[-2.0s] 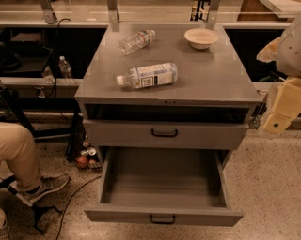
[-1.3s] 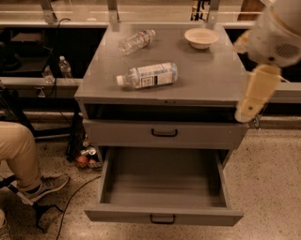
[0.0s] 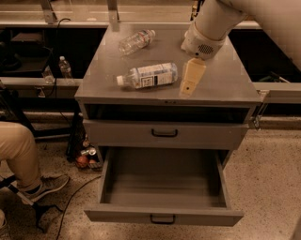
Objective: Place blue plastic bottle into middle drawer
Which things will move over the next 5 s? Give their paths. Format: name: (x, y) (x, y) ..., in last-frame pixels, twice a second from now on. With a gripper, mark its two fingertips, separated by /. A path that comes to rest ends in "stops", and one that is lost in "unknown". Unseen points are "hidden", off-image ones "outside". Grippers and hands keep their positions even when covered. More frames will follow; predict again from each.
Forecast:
blue-tinted plastic bottle with white label: (149, 76) (149, 76) (149, 76) (149, 76) (149, 76) (148, 77) (146, 80) (151, 81) (161, 79) (170, 89) (178, 99)
robot gripper with yellow fingers: (184, 96)/(182, 47) (178, 96)/(176, 48) (170, 95)/(168, 48) (165, 96)/(162, 52) (159, 98)/(156, 55) (156, 98)/(152, 61) (155, 95)/(154, 71) (162, 94)/(160, 71) (173, 93)/(170, 69) (181, 104)/(178, 79) (189, 114)/(185, 88)

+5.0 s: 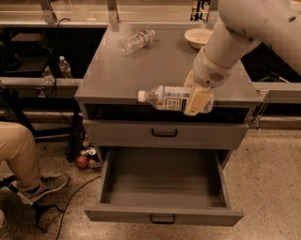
blue-tinted plastic bottle with white label: (178, 99) (185, 123) (187, 148) (187, 165) (187, 171) (186, 177) (183, 175) (182, 175) (177, 175) (172, 176) (167, 177)
robot gripper with yellow fingers: (189, 114)/(185, 88) (196, 138)/(192, 112) (197, 163)/(193, 138) (196, 179)/(193, 154) (195, 185)/(193, 161) (195, 192)/(194, 168) (189, 189)/(192, 167) (187, 189)/(190, 167) (181, 189)/(186, 168) (175, 190)/(181, 170) (170, 190)/(177, 172)

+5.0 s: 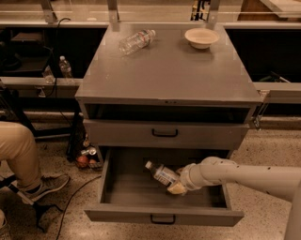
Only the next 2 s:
robot gripper with yellow fingers: (170, 190)/(177, 172) (167, 191)/(175, 173) (167, 193)/(179, 171) (169, 195)/(184, 167) (170, 197)/(190, 163)

